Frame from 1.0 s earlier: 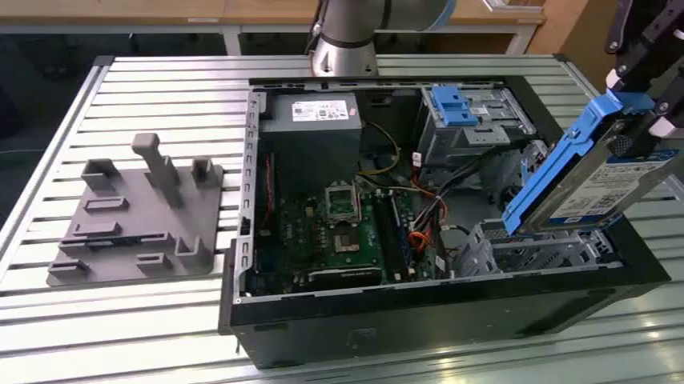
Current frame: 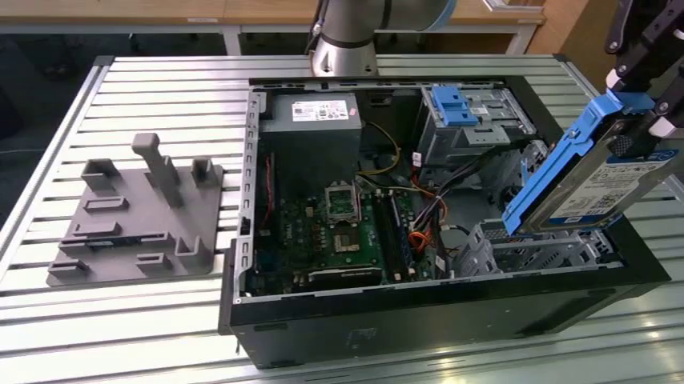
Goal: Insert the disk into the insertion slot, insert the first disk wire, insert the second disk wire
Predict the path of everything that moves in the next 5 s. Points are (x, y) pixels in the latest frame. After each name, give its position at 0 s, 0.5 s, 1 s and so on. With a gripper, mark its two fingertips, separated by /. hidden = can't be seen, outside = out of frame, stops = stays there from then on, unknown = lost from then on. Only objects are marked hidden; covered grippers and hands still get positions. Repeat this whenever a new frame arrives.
hard disk in blue caddy: (605, 166) (604, 163) (602, 160) (601, 156) (600, 153) (599, 155) (598, 159) (598, 163) (597, 166) (593, 169) (590, 173)
gripper: (598, 123)/(620, 148) (598, 123)/(620, 148) (593, 116)/(612, 141) (590, 112)/(609, 137) (591, 112)/(610, 137) (599, 115)/(618, 140) (596, 121)/(614, 146) (592, 125)/(610, 150) (589, 129)/(606, 154) (583, 134)/(600, 159) (580, 138)/(596, 163)

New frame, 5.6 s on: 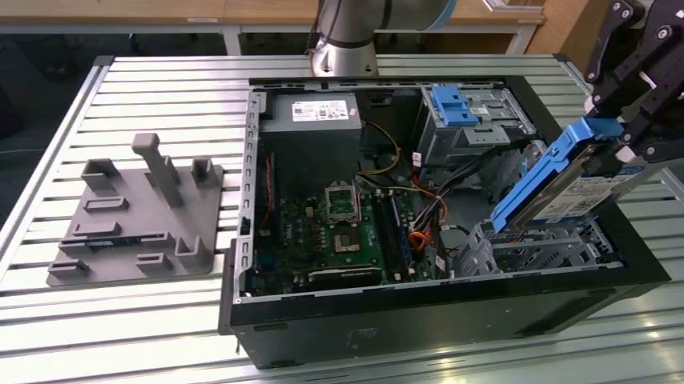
hard disk in blue caddy: (586, 177) (584, 179) (581, 181) (580, 183) (578, 185) (576, 186) (575, 188) (572, 191) (570, 194) (568, 197) (565, 200)
gripper: (576, 142)/(592, 167) (573, 144)/(589, 169) (572, 147)/(587, 171) (570, 149)/(586, 174) (569, 151)/(584, 175) (567, 153)/(582, 177) (565, 155)/(580, 180) (563, 159)/(577, 183) (560, 163)/(574, 187) (555, 169)/(569, 193) (550, 176)/(564, 200)

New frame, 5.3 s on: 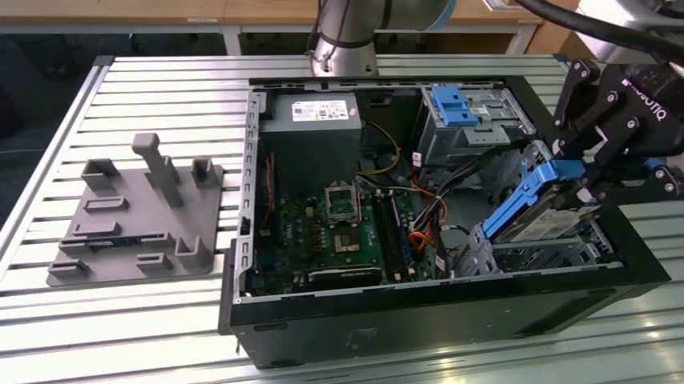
hard disk in blue caddy: (563, 203) (560, 207) (528, 230) (512, 246) stops
gripper: (548, 181)/(561, 205) (544, 188)/(556, 212) (541, 183)/(559, 219) (540, 180)/(561, 221) (540, 180)/(561, 221) (540, 180)/(561, 221) (540, 181)/(561, 222) (538, 180)/(560, 219) (536, 178)/(559, 216) (537, 180)/(561, 215) (539, 183)/(565, 217)

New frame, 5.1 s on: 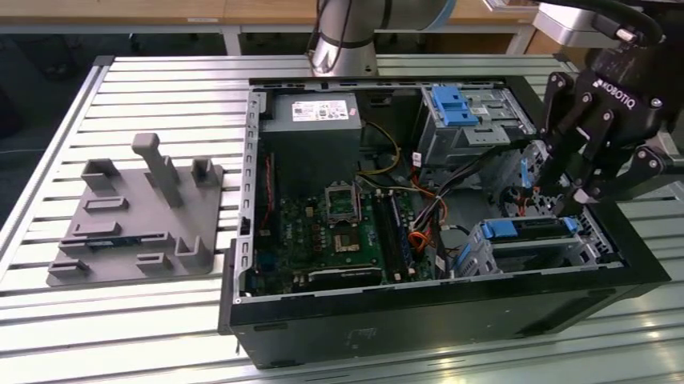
gripper: (540, 185)/(564, 216) (544, 187)/(561, 209) (552, 183)/(570, 205) (556, 176)/(574, 197) (558, 175)/(574, 194) (555, 173)/(569, 192) (551, 166)/(565, 184) (555, 169)/(568, 187) (550, 173)/(564, 191) (546, 176)/(559, 193) (546, 177)/(559, 195)

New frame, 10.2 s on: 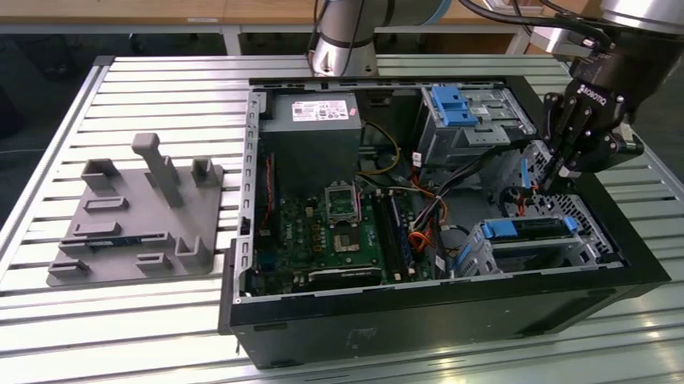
gripper: (548, 189)/(551, 193) (550, 190)/(553, 193) (547, 192)/(550, 196) (547, 195)/(551, 199) (547, 196)/(550, 200) (545, 197)/(548, 201) (543, 192)/(546, 196) (544, 194)/(547, 198) (547, 201)/(551, 205) stops

